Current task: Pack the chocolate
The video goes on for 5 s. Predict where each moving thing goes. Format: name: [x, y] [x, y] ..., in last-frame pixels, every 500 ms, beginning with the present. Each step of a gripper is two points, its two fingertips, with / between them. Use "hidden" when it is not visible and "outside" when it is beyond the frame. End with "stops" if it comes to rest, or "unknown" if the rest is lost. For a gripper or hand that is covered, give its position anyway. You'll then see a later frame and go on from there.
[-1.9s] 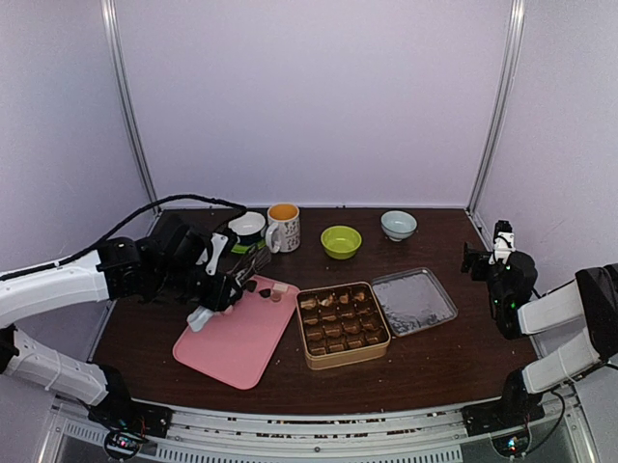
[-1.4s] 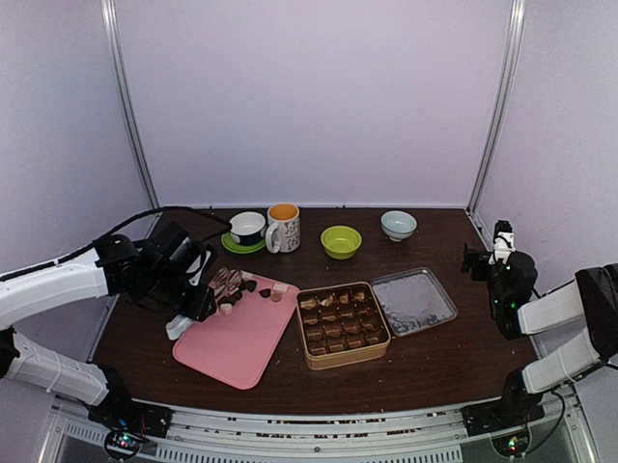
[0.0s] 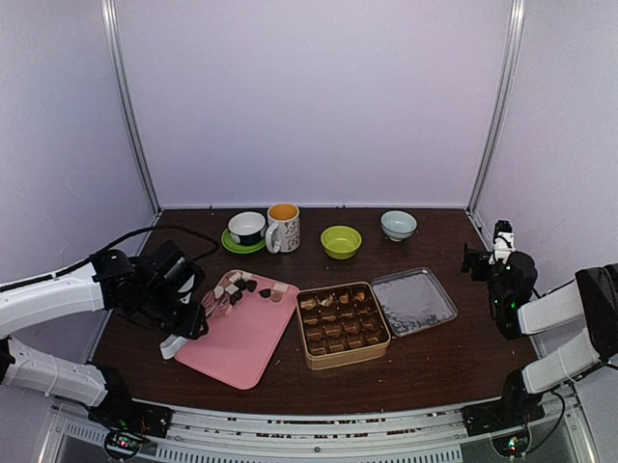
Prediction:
metal tongs with white handle: [197, 321] [197, 324] [196, 325] [194, 323] [189, 309] [220, 297] [258, 317] [262, 317] [262, 315] [243, 308] [227, 310]
square white chocolate: [214, 309] [214, 309] [214, 309] [212, 306] [212, 288] [259, 278] [303, 304] [309, 312] [311, 318] stops
robot's left gripper: [190, 326]/[206, 330] [186, 331]/[204, 334] [189, 329]/[206, 331] [190, 329]/[201, 331] [188, 311]/[198, 312] [221, 302]/[229, 303] [262, 322]/[268, 324] [268, 327]/[275, 330] [263, 324]/[276, 329] [237, 308]/[253, 313] [219, 314]/[236, 318]

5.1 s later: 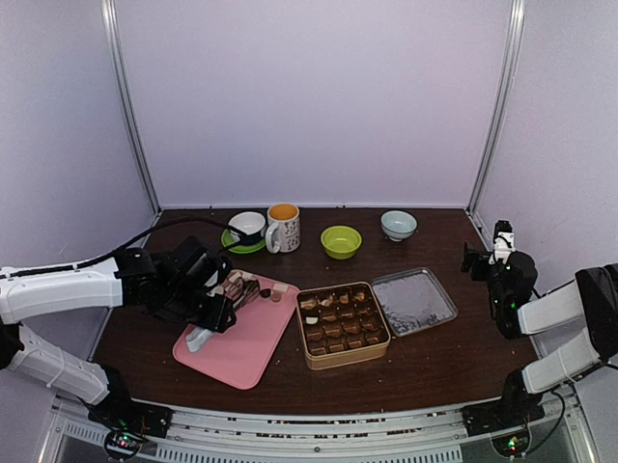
metal tongs with white handle: [223, 312] [222, 313] [217, 315] [203, 315] [193, 315] [195, 318] [191, 317] [191, 317] [193, 320] [195, 322] [189, 313]
robot's left gripper: [217, 316]/[234, 320] [214, 318]/[232, 322] [211, 322]/[229, 326] [192, 317]/[211, 320] [184, 317]/[203, 319] [187, 322]/[206, 325] [182, 322]/[200, 324] [186, 320]/[201, 322] [189, 322]/[202, 324] [190, 327]/[205, 329] [188, 324]/[201, 326]

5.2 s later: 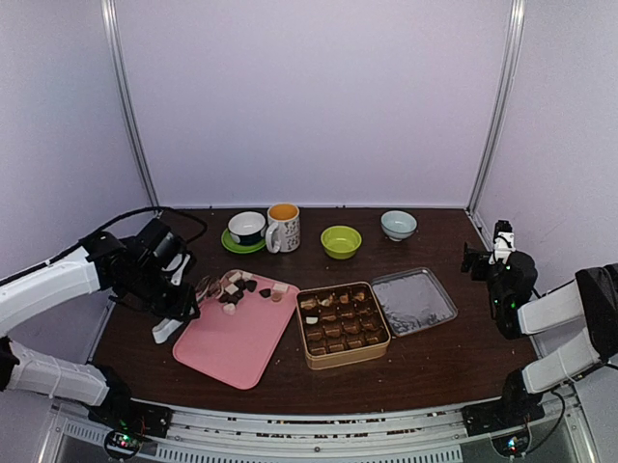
metal tongs with white handle: [186, 309] [231, 307] [273, 315] [290, 307] [299, 300] [304, 302] [297, 293] [283, 274] [279, 270] [287, 287] [270, 274]
gold chocolate box: [343, 324] [343, 324] [343, 324] [343, 324] [343, 324] [343, 324] [343, 324] [343, 324] [343, 324] [347, 332] [356, 343]
square white chocolate: [311, 319] [311, 319] [311, 319] [311, 319] [311, 319] [311, 319] [311, 319] [311, 319] [311, 319] [315, 331] [324, 345]
light brown chocolate: [212, 288] [272, 290] [319, 303] [336, 298] [345, 296] [346, 305] [348, 314] [348, 314] [348, 314] [350, 321] [357, 330]
robot's left gripper: [185, 313]/[198, 315] [231, 307]/[240, 312] [277, 324]/[286, 330] [288, 314]/[295, 322] [301, 300]/[308, 308] [302, 309]/[310, 316] [301, 309]/[311, 318] [262, 260]/[271, 263] [285, 269]/[291, 272] [298, 302]/[304, 306] [297, 313]/[302, 318]

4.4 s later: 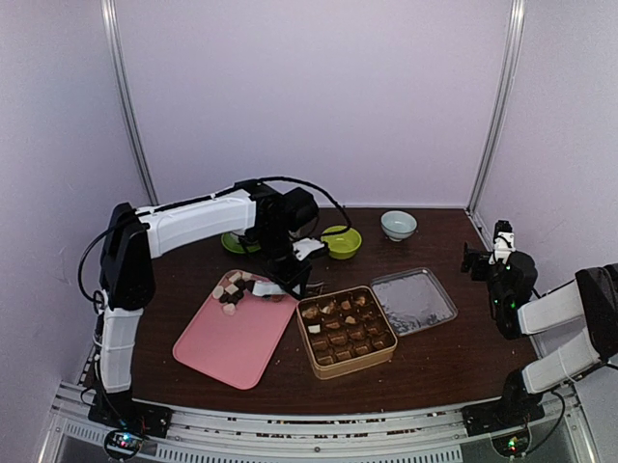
metal tongs with white handle: [289, 288] [272, 276] [255, 265] [222, 296] [213, 297] [215, 301] [218, 309] [220, 336] [221, 348] stops
gold chocolate box: [346, 331] [355, 341] [363, 351] stops
square white chocolate: [314, 329] [323, 343] [332, 356] stops
light brown chocolate: [350, 320] [356, 329] [363, 338] stops
robot's left gripper: [296, 296]/[301, 300] [298, 314]/[303, 319] [259, 272]/[265, 277] [218, 304]/[232, 308] [205, 307]/[226, 307] [206, 309]/[227, 307] [208, 319]/[229, 317] [208, 318]/[230, 316] [206, 320]/[234, 317] [209, 334]/[250, 329] [181, 309]/[222, 306]

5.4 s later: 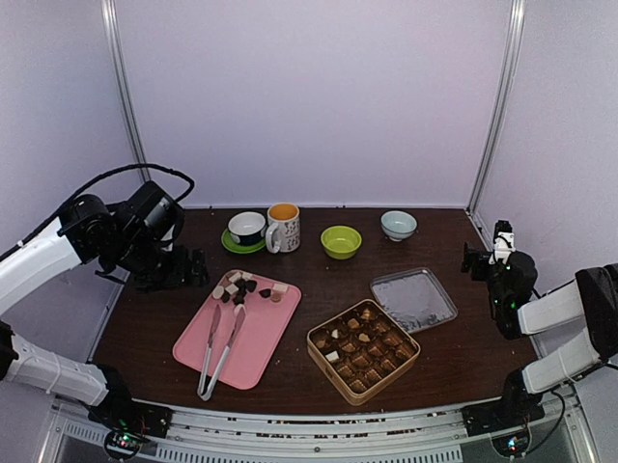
robot's left gripper: [168, 285]/[209, 280] [180, 309]/[219, 317] [184, 316]/[222, 322] [201, 320]/[240, 326] [203, 330]/[238, 332] [202, 345]/[237, 346] [208, 349]/[232, 351] [210, 349]/[233, 351] [221, 336]/[240, 339] [216, 335]/[236, 339] [218, 337]/[234, 340]

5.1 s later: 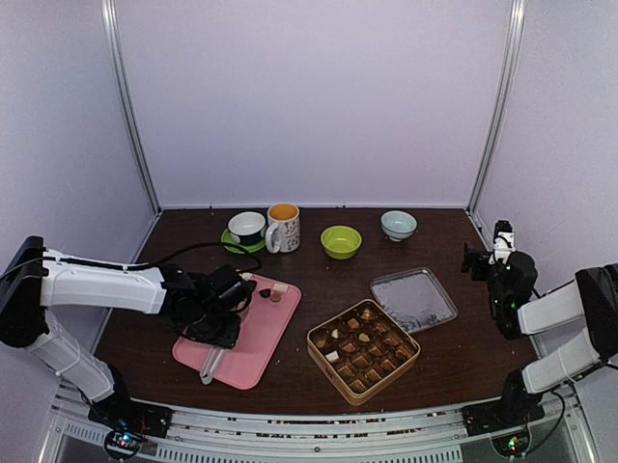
metal tongs with white handle: [225, 338] [230, 334] [269, 353] [302, 357] [304, 358] [289, 350] [261, 352] [231, 354] [232, 353] stops
rounded white chocolate: hidden [254, 303] [311, 324] [347, 333] [350, 342] [348, 347] stops
robot's left gripper: [219, 336]/[234, 339] [225, 330]/[238, 333] [267, 349]/[276, 355] [300, 356]/[309, 364] [303, 356]/[315, 366] [289, 348]/[304, 359] [233, 340]/[251, 347] [221, 349]/[239, 353] [228, 348]/[248, 352] [223, 345]/[260, 353] [222, 335]/[257, 343]

